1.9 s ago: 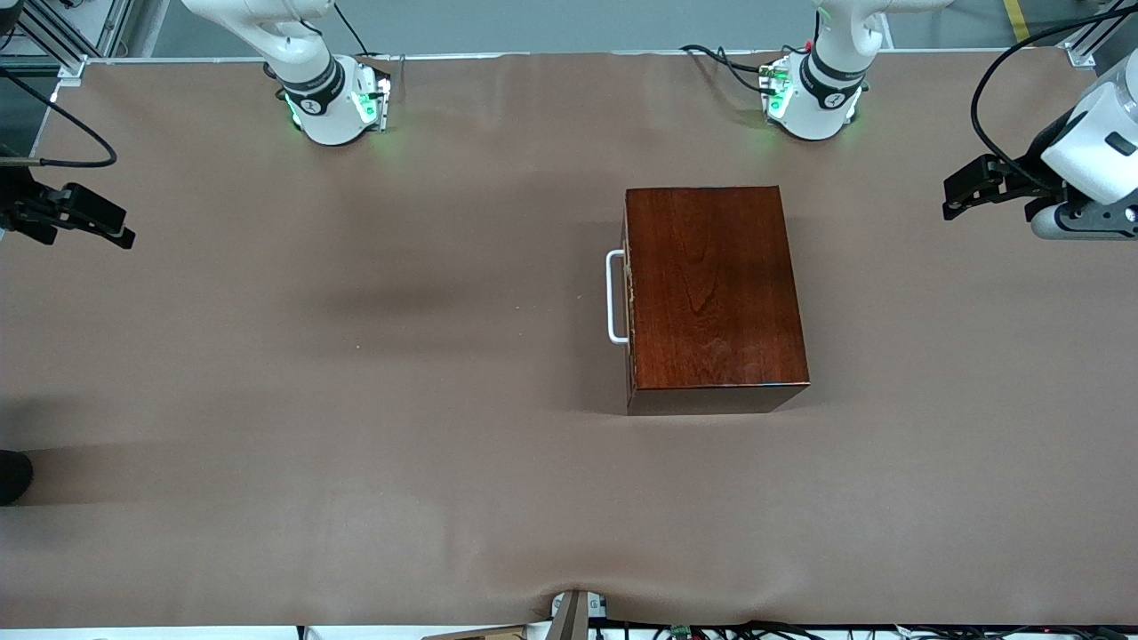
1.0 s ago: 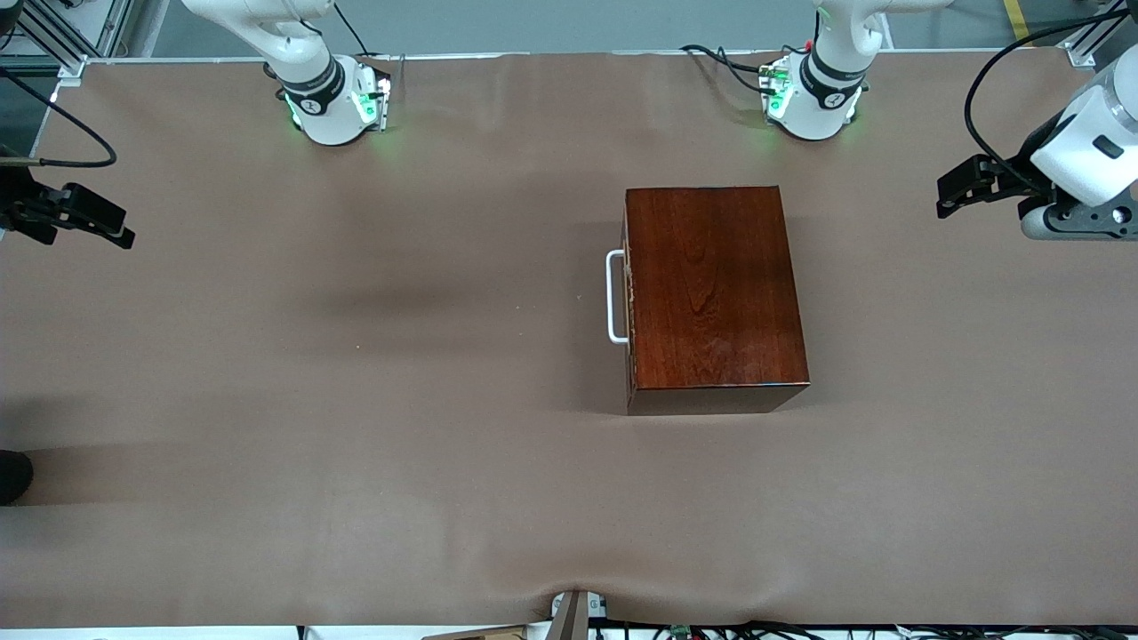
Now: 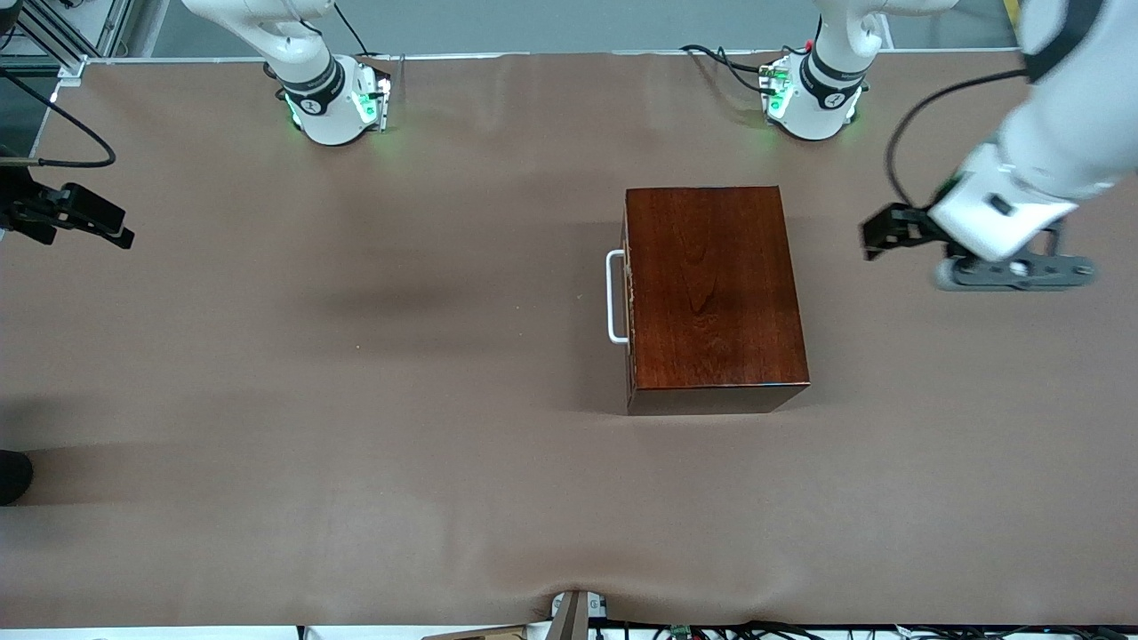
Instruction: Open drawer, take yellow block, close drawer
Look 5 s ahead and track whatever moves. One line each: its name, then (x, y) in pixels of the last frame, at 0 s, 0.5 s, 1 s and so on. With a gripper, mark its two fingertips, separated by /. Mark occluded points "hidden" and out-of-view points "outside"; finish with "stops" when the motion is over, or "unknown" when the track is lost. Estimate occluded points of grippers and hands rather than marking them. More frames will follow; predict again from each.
wooden drawer with white handle: (699, 295) (699, 295) (699, 295) (699, 295) (699, 295) (696, 295) (690, 295) (684, 295) (673, 296) (659, 297) (645, 299)
robot's left gripper: (867, 254)/(940, 254) (715, 250)/(784, 247) (607, 263)/(669, 259) (558, 271)/(613, 267) (559, 288)/(609, 284) (567, 299)/(616, 294) (561, 311)/(609, 302) (548, 306)/(597, 297) (538, 304)/(586, 294) (520, 303)/(569, 295) (506, 302)/(556, 296)

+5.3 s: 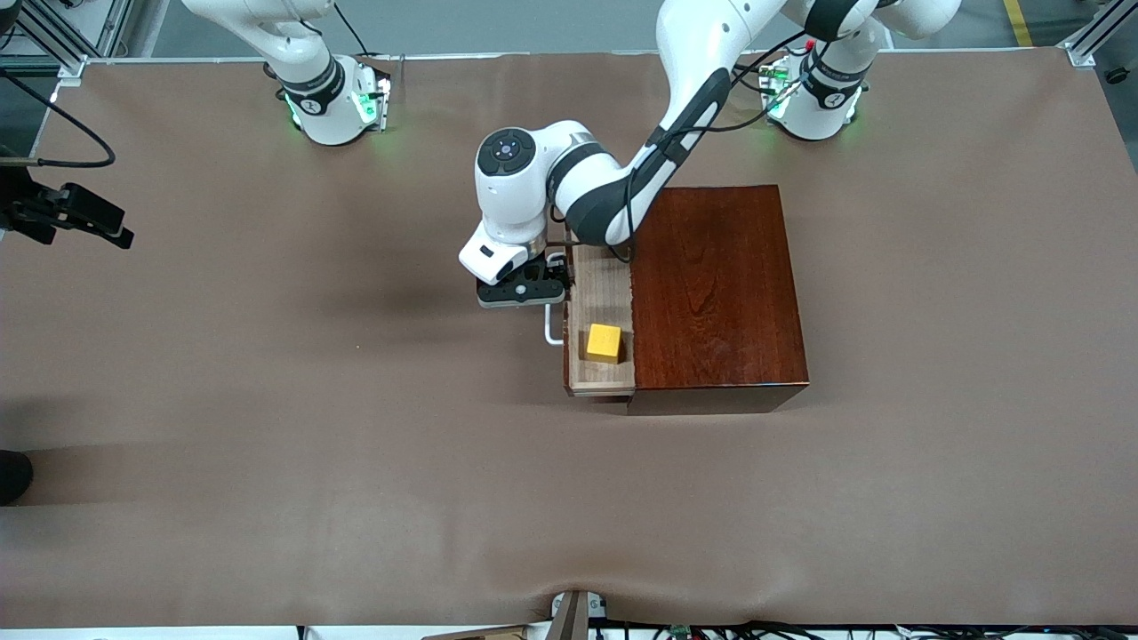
wooden drawer with white handle: (637, 299) (603, 299) (592, 300) stops
yellow block: (603, 341) (565, 341) (553, 343) (549, 346) stops
robot's left gripper: (498, 300)/(548, 296) (463, 294)/(514, 295) (451, 293)/(502, 295) (439, 293)/(491, 296) (446, 296)/(501, 297) (513, 359)/(573, 350) (710, 474)/(765, 452) (875, 505)/(930, 484) (903, 397)/(969, 391) (922, 280)/(993, 276) (952, 264)/(1026, 263)
robot's right gripper: (55, 238)/(127, 242) (55, 238)/(127, 242) (55, 238)/(127, 242) (55, 238)/(127, 242) (55, 238)/(127, 242) (111, 242)/(179, 254) (275, 236)/(321, 276) (422, 253)/(437, 309) (525, 290)/(527, 344) (544, 323)/(545, 373) (541, 331)/(542, 380)

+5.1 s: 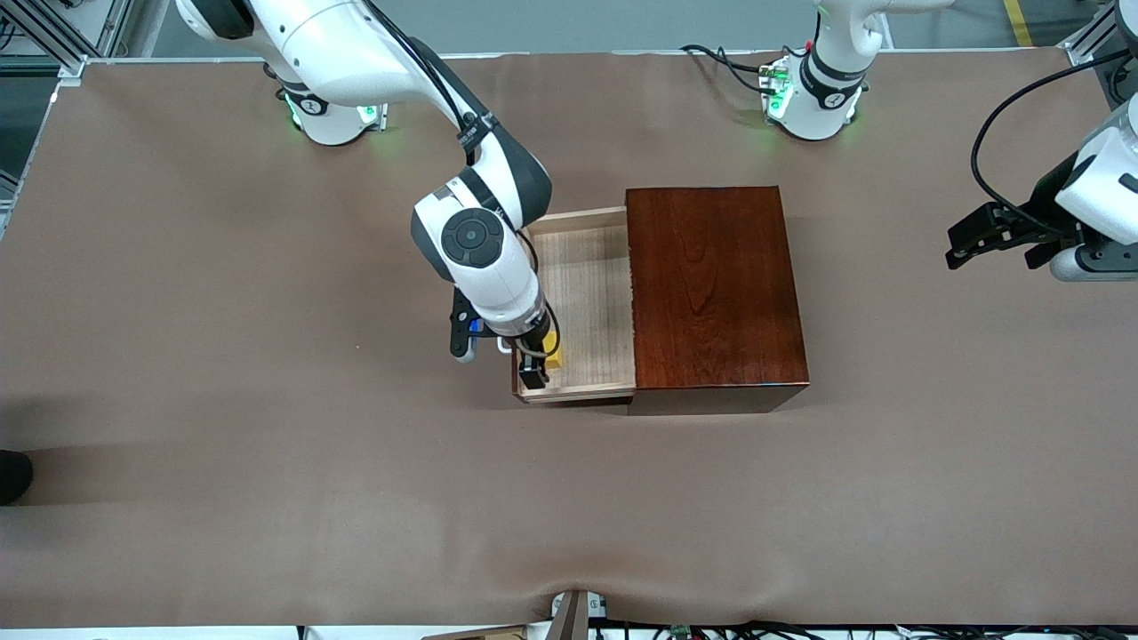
yellow block: (542, 350) (542, 343) (541, 336) (498, 304) (414, 277) (331, 285) (299, 300) (268, 315) (260, 310) (265, 300) (273, 300)
robot's left gripper: (953, 264)/(1026, 263) (959, 232)/(1035, 230) (957, 230)/(1034, 228) (958, 230)/(1034, 229) (955, 230)/(1032, 229) (954, 230)/(1031, 229) (943, 228)/(1021, 228) (937, 225)/(1015, 227) (930, 225)/(1009, 228) (927, 228)/(1005, 231) (888, 254)/(960, 260)
robot's right gripper: (542, 331)/(542, 380) (545, 327)/(546, 373) (544, 329)/(546, 358) (526, 276)/(530, 308) (401, 267)/(421, 295) (266, 271)/(292, 286) (219, 303)/(246, 309) (233, 324)/(259, 326) (248, 305)/(273, 304) (251, 296)/(275, 296) (257, 296)/(282, 298)

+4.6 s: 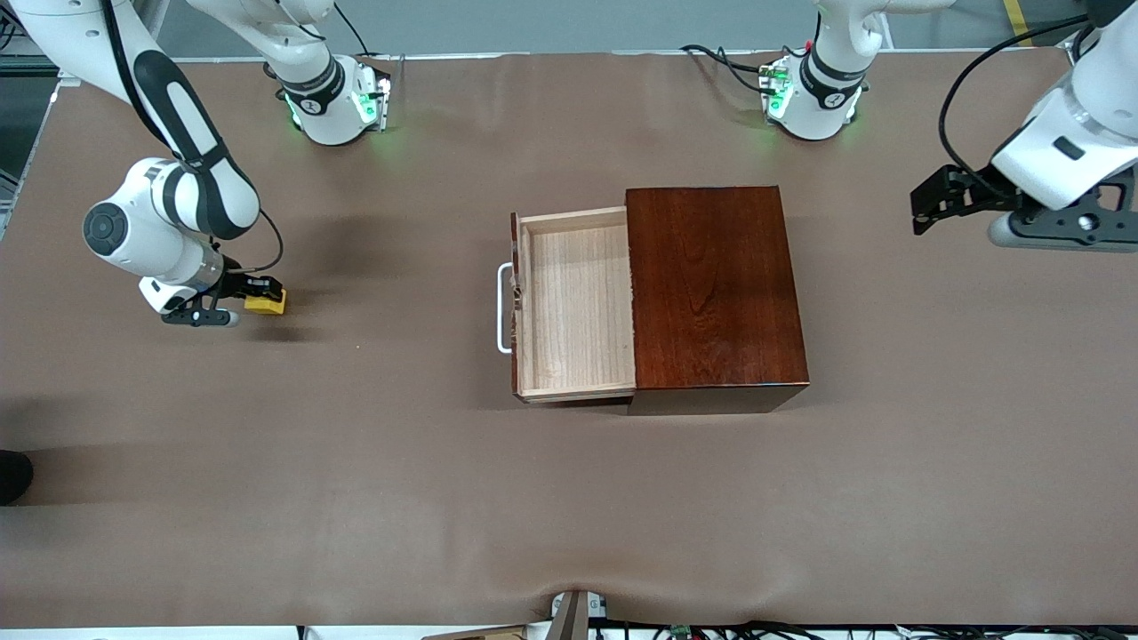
robot's left gripper: (919, 229)/(997, 234) (879, 260)/(950, 267) (838, 264)/(906, 252) (704, 283)/(759, 252) (576, 306)/(609, 261) (535, 322)/(546, 272) (504, 317)/(507, 269) (496, 318)/(498, 273) (498, 319)/(500, 274) (500, 315)/(503, 271) (507, 311)/(509, 266)
robot's right gripper: (252, 296)/(276, 296) (252, 297)/(284, 299) (205, 298)/(251, 299) (123, 263)/(181, 269) (73, 239)/(142, 242) (65, 232)/(138, 232) stops

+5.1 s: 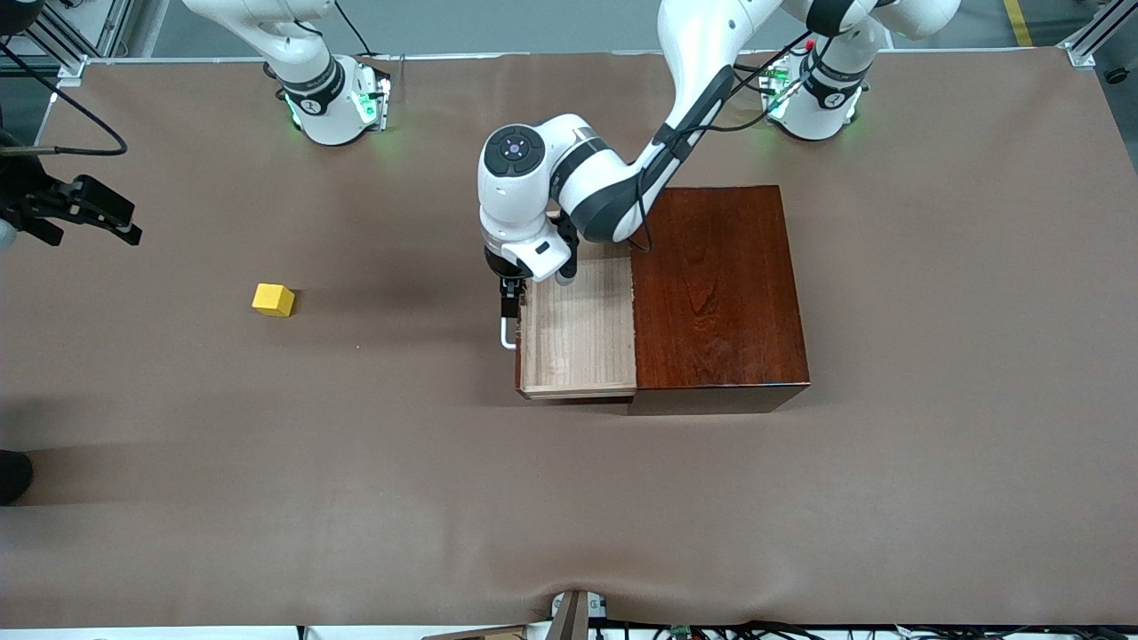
wooden drawer with white handle: (592, 302) (610, 304) (642, 301) (673, 299) (699, 295) stops
robot's left gripper: (509, 312)/(510, 267) (529, 320)/(527, 273) (544, 318)/(542, 271) (593, 330)/(590, 282) (626, 340)/(622, 291) (627, 325)/(624, 277) (629, 312)/(626, 263) (628, 308)/(626, 259) (650, 302)/(647, 249) (784, 362)/(778, 301) (939, 386)/(948, 320)

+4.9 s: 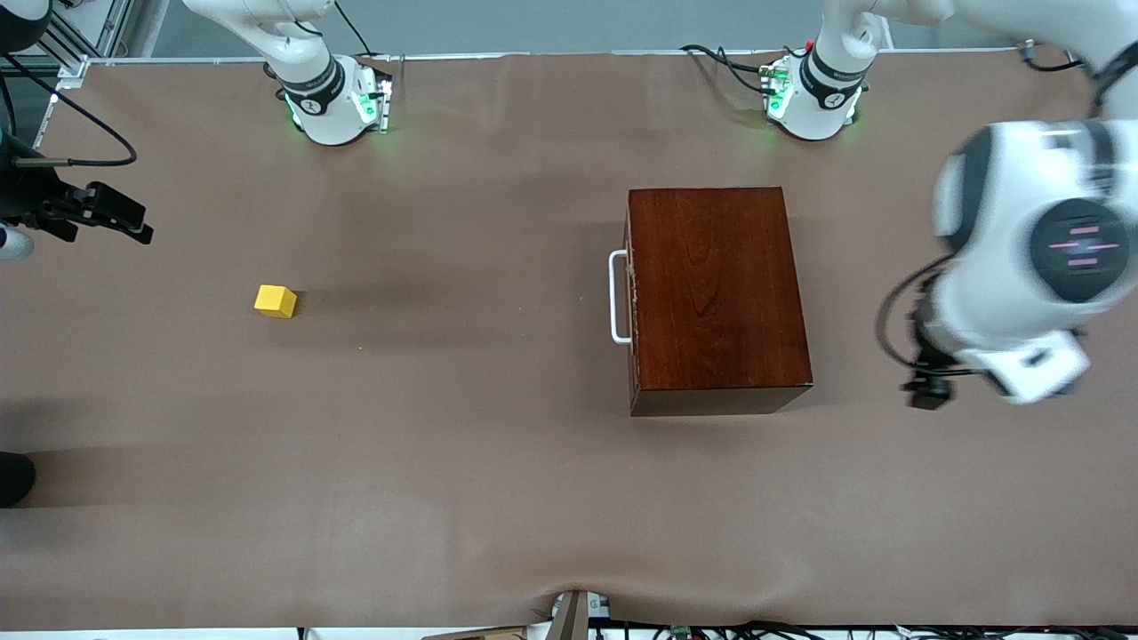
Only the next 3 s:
robot's left gripper: (916, 387)/(922, 321) (1002, 350)/(1034, 292) (995, 283)/(1052, 246) (961, 256)/(1033, 242) (946, 196)/(1025, 201) (932, 189)/(1010, 197) (933, 188)/(1011, 195)

